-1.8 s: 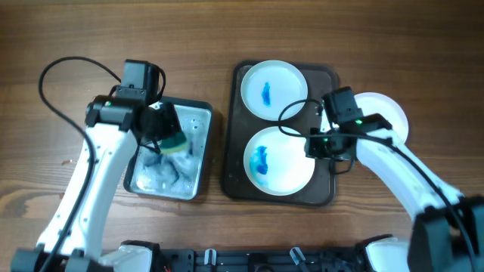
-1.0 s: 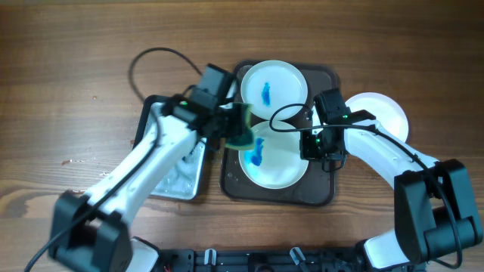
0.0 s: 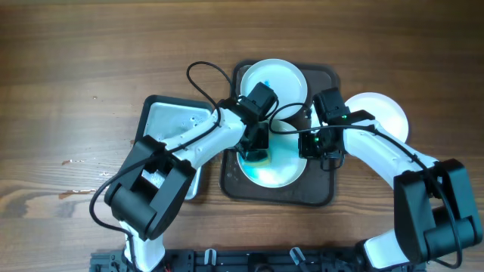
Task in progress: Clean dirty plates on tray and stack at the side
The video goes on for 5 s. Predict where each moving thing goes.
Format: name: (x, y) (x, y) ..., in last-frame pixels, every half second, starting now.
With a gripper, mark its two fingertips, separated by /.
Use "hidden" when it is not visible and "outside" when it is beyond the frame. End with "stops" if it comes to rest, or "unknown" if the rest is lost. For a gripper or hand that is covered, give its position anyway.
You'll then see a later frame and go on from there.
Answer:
green and yellow sponge: (258, 152) (287, 144) (270, 159) (268, 155) (285, 144) (279, 147) (260, 147) (268, 147) (283, 147) (284, 147) (265, 147)
white plate with large blue stain: (272, 153) (275, 150) (276, 150) (276, 150) stops
white plate with narrow blue streak: (274, 89) (275, 84) (275, 84) (275, 82) (275, 78) stops
robot's left gripper: (254, 145)/(254, 145) (291, 147)/(291, 147) (270, 165)/(270, 165) (251, 140)/(251, 140) (291, 142)/(291, 142) (277, 158)/(277, 158) (249, 142)/(249, 142) (271, 129)/(271, 129) (297, 144)/(297, 144) (283, 157)/(283, 157) (247, 142)/(247, 142)

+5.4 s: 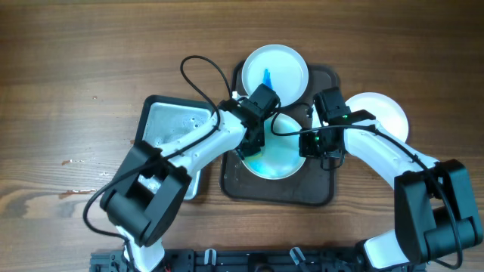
green and yellow sponge: (250, 147) (215, 153) (178, 160) (163, 162) stops
white plate with large blue stain: (273, 147) (273, 147) (272, 147) (276, 141) (217, 122) (192, 113) (179, 107) (183, 105) (188, 103) (188, 101) (186, 99)
robot's left gripper: (244, 139)/(244, 139) (212, 125)/(212, 125) (167, 153)/(171, 151) (147, 144)/(175, 130) (109, 148)/(144, 123) (107, 150)/(142, 125) stops
robot's right gripper: (306, 151)/(306, 151) (306, 152)/(306, 152) (306, 149)/(306, 149) (312, 139)/(313, 139) (249, 110)/(249, 110) (208, 104)/(208, 104) (212, 96)/(213, 96) (211, 97)/(211, 96) (209, 94)/(209, 94) (206, 96)/(206, 95) (204, 94)/(205, 94)

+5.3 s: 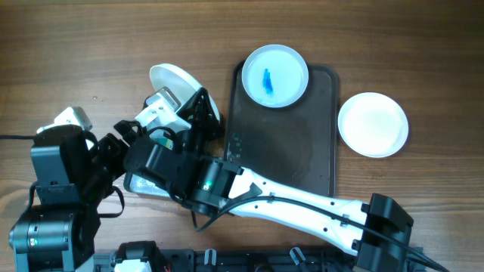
white plate with large blue stain: (185, 97) (184, 99) (183, 103) (195, 107) (258, 114) (321, 121) (371, 127) stops
white plate with narrow blue streak: (275, 76) (275, 76) (275, 76) (275, 76) (275, 76) (275, 76) (275, 76) (275, 76) (275, 76) (275, 86) (284, 118)
robot's right gripper: (202, 90)/(202, 90) (198, 87)/(198, 87) (198, 87)/(198, 87) (219, 92)/(219, 91) (337, 55)/(337, 55) (406, 120)/(406, 120) (397, 135)/(409, 147) (313, 87)/(331, 86) (299, 75)/(319, 74) (307, 87)/(307, 87) (335, 106)/(335, 106)

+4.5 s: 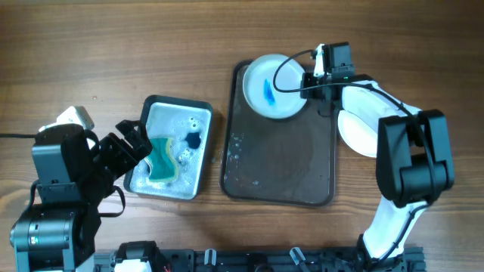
white plate with narrow blue streak: (275, 86) (284, 118) (287, 144) (284, 153) stops
robot's left gripper: (106, 151)/(141, 125) (106, 151)/(141, 125) (106, 151)/(141, 125) (117, 153)/(151, 129) (147, 182)/(167, 164) (169, 174)/(169, 174) (155, 166)/(174, 156) (161, 154)/(162, 154) (159, 151)/(175, 142) (167, 165)/(167, 165) (161, 151)/(161, 151)
robot's right gripper: (307, 87)/(307, 87) (335, 106)/(335, 106) (316, 156)/(318, 157) (315, 141)/(327, 144) (314, 135)/(327, 136) (314, 135)/(327, 136) (314, 135)/(327, 136) (314, 135)/(327, 136) (314, 135)/(327, 136) (314, 135)/(328, 136) (335, 125)/(354, 133)

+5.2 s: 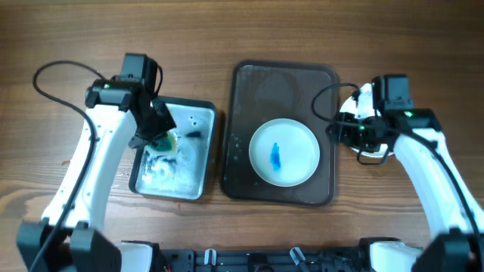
green and yellow sponge: (162, 141) (208, 117) (257, 126) (282, 143) (284, 137) (298, 136) (293, 149) (264, 148) (265, 130) (283, 116) (300, 126)
white plate with narrow blue streak: (284, 153) (284, 153) (280, 148) (280, 148) (282, 144) (284, 141) (283, 142) (281, 143) (282, 136) stops
robot's left gripper: (160, 134)/(160, 134) (204, 120)/(204, 119) (256, 129)/(257, 129) (282, 146)/(282, 146) (251, 145)/(251, 145) (298, 143)/(299, 143) (290, 162)/(290, 162) (252, 145)/(252, 145) (261, 125)/(261, 125) (283, 118)/(283, 118) (300, 128)/(300, 128)
robot's right gripper: (326, 133)/(345, 138) (309, 146)/(321, 147) (312, 149)/(312, 149) (312, 149)/(312, 149) (309, 150)/(309, 150) (315, 150)/(316, 150) stops

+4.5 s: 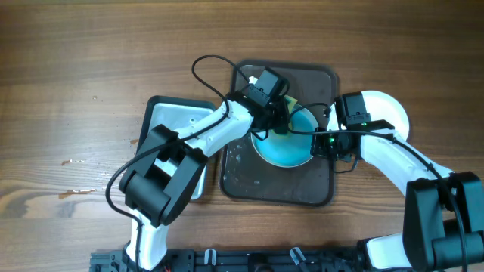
green and yellow sponge: (283, 116) (300, 126) (294, 140) (293, 134) (295, 122) (297, 110) (298, 132) (285, 148) (259, 150) (231, 145) (184, 145)
white plate with narrow blue streak: (285, 134) (284, 138) (281, 146) (283, 144) (286, 139) (289, 134) (284, 145) (279, 152) (277, 152) (276, 149) (276, 145)
robot's left gripper: (283, 118)/(283, 118) (300, 128)/(300, 128) (295, 148)/(295, 148) (254, 140)/(254, 140) (272, 123)/(272, 123) (297, 118)/(297, 118) (307, 139)/(307, 139) (283, 153)/(283, 153) (250, 149)/(250, 149) (241, 127)/(241, 127) (179, 146)/(179, 145)

